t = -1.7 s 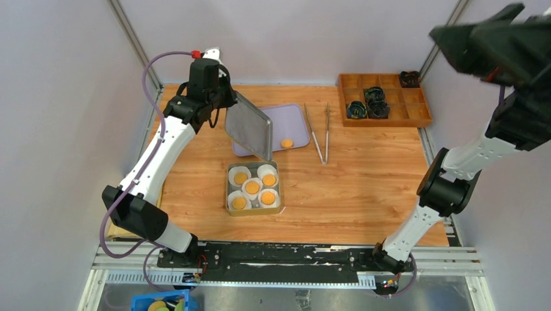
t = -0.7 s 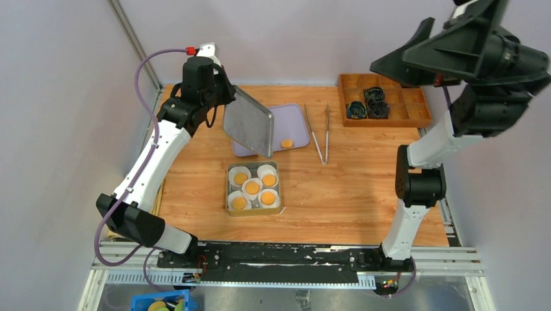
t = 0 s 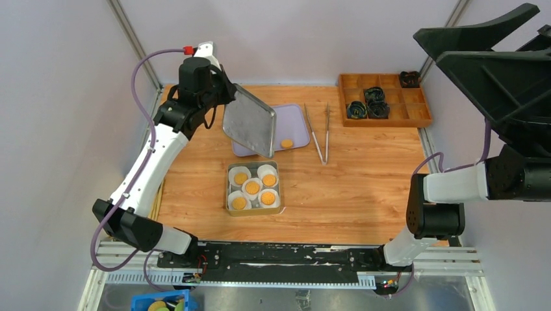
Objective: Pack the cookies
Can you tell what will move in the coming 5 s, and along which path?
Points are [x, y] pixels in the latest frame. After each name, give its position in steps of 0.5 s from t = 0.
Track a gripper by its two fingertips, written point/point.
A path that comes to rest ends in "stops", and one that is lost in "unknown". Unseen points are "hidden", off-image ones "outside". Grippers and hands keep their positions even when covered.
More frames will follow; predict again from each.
bear-print tin lid: [250, 121] [246, 122] [243, 124] [239, 126] [240, 135] stops
robot's left gripper: [233, 87]/[234, 87] [229, 87]/[231, 86] [227, 87]/[229, 87] [225, 93]/[227, 93] [225, 103]/[227, 103] [226, 104]/[228, 104] stops
robot's right gripper: [451, 62]/[425, 35] [423, 144]/[434, 75] [303, 111]/[356, 73] [292, 91]/[322, 75] [356, 100]/[396, 97] [345, 99]/[385, 95] [311, 88]/[362, 81] [413, 95]/[404, 96] [405, 105]/[391, 99] outside/[413, 9] [410, 1]/[382, 7]

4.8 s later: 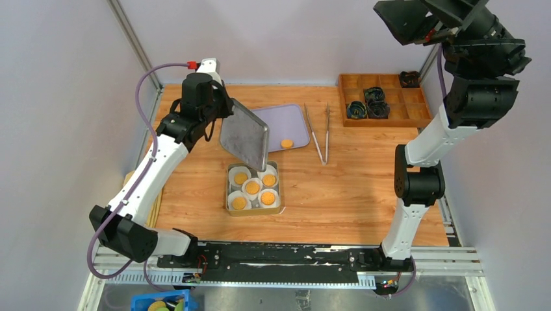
robot's right gripper: outside/[382, 2] outside/[378, 2] [460, 174]/[469, 86] [418, 40]/[425, 42] [380, 127]/[382, 110] [392, 104]/[378, 111] [386, 108]/[370, 115] [318, 107]/[370, 90] [277, 118]/[290, 93] [308, 120]/[359, 90] [319, 244]/[352, 183]

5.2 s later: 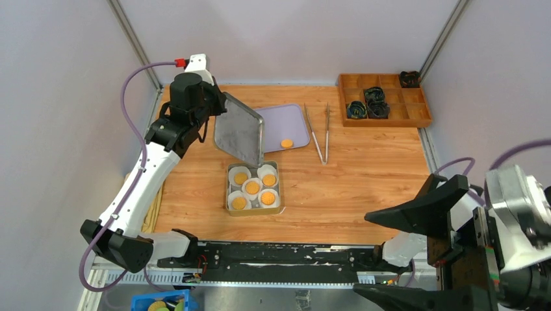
bear-print tin lid: [238, 130] [240, 134] [240, 136] [239, 138] [238, 139] [238, 141] [238, 142] [240, 147] [243, 152] [250, 141] [254, 134]
robot's left gripper: [222, 96]/[224, 96] [225, 99]/[227, 99] [223, 104]/[225, 103] [222, 103]/[224, 103] [222, 105]/[224, 104] [223, 107]/[225, 107] [222, 108]/[224, 108] [227, 112]/[229, 112] [231, 116]/[233, 116] [239, 106]/[241, 106] [248, 110]/[250, 110]
robot's right gripper: [355, 281]/[365, 215] outside outside [309, 170]/[350, 141] [362, 117]/[397, 105] [372, 130]/[403, 126] [390, 145]/[417, 150] [373, 134]/[399, 135] [343, 114]/[368, 113] [291, 148]/[312, 133] [271, 163]/[289, 141]

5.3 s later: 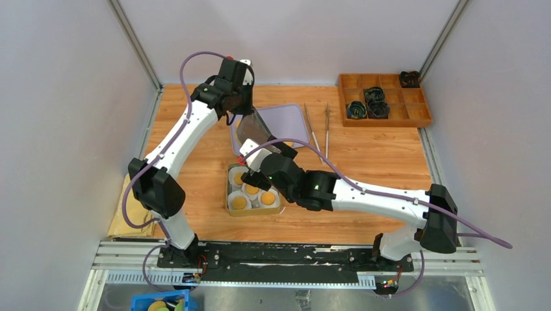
bear-print tin lid: [255, 135] [255, 134] [255, 132] [265, 138] [270, 142] [263, 160] [258, 179] [255, 185] [255, 187] [256, 188] [261, 186]
robot's left gripper: [251, 110]/[253, 110] [252, 112]/[254, 112] [247, 105]/[249, 105] [232, 92]/[255, 93] [214, 109]/[237, 108] [203, 128]/[226, 126] [209, 153]/[229, 152] [212, 162]/[231, 161] [212, 164]/[231, 163] [211, 167]/[231, 165] [211, 174]/[217, 173]
robot's right gripper: [258, 169]/[275, 146] [248, 170]/[264, 147] [261, 158]/[269, 149] [266, 163]/[275, 154] [276, 148]/[283, 144] [266, 168]/[265, 171] [257, 183]/[258, 186] [257, 191]/[260, 194] [257, 192]/[271, 194] [276, 207]/[292, 206] [285, 198]/[292, 197]

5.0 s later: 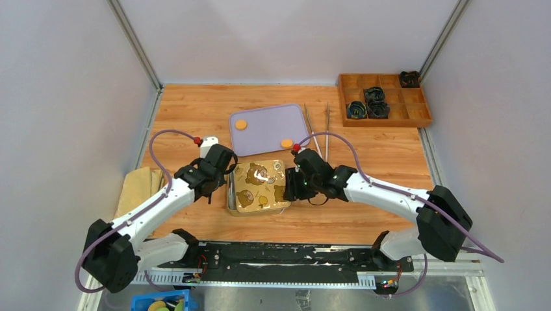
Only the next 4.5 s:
robot's left gripper: [212, 177]/[216, 176] [216, 185]/[218, 184] [226, 187]/[228, 186] [226, 184]/[228, 184] [221, 176]/[222, 176] [234, 182]/[235, 182] [232, 184]/[233, 184] [234, 180]/[235, 180] [234, 180]/[234, 180] [223, 179]/[224, 179]
robot's right gripper: [285, 197]/[294, 195] [303, 187]/[306, 186] [292, 187]/[294, 187] [288, 186]/[288, 186] [282, 186]/[282, 186] [280, 187]/[280, 187] [283, 184]/[283, 184] [277, 163]/[277, 163] [270, 176]/[270, 176] [275, 162]/[276, 162]

